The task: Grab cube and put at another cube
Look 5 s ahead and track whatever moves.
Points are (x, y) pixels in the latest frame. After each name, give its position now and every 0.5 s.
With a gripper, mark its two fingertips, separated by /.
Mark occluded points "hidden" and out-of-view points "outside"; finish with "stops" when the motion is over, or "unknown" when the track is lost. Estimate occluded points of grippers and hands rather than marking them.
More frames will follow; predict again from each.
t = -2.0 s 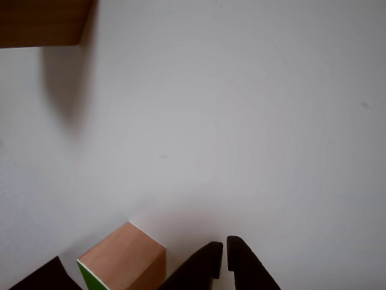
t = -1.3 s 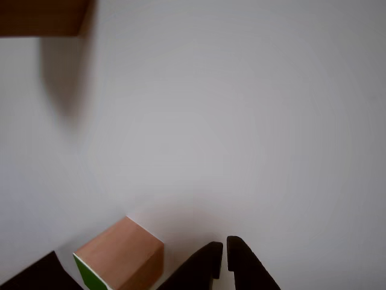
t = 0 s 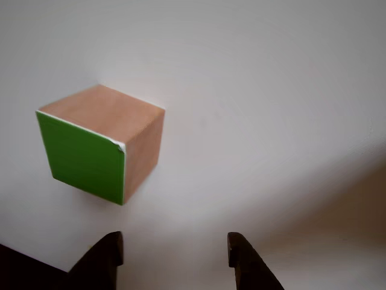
wooden cube with green face: (104, 143) (116, 165) (128, 188) (135, 216) (142, 247) (152, 266) (163, 267) stops
black robot gripper: (117, 233)/(233, 233) (91, 237)/(233, 233) (65, 242)/(233, 233) (51, 246)/(233, 233) (58, 248)/(233, 233) (72, 245)/(233, 233) (92, 239)/(233, 233) stops

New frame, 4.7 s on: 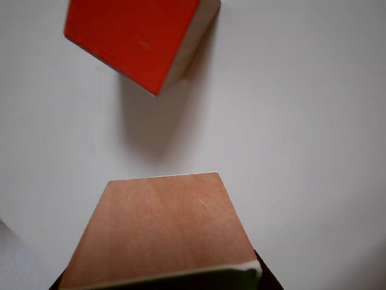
wooden cube with green face: (163, 267) (163, 268) (163, 270) (163, 271) (151, 273) (139, 274) (124, 195) hidden hidden hidden (7, 2)
black robot gripper: (92, 239)/(233, 233) (92, 238)/(233, 233) (92, 238)/(233, 233) (93, 238)/(233, 233) (68, 243)/(233, 233) (43, 248)/(233, 232) (24, 252)/(233, 231) (75, 244)/(233, 233) (127, 236)/(232, 234) (190, 239)/(232, 236) (218, 243)/(232, 237)

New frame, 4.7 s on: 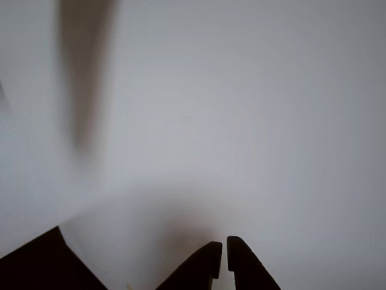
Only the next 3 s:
wooden cube with green face: hidden (7, 2) (8, 6) (10, 16) (12, 26) (13, 24) (13, 20)

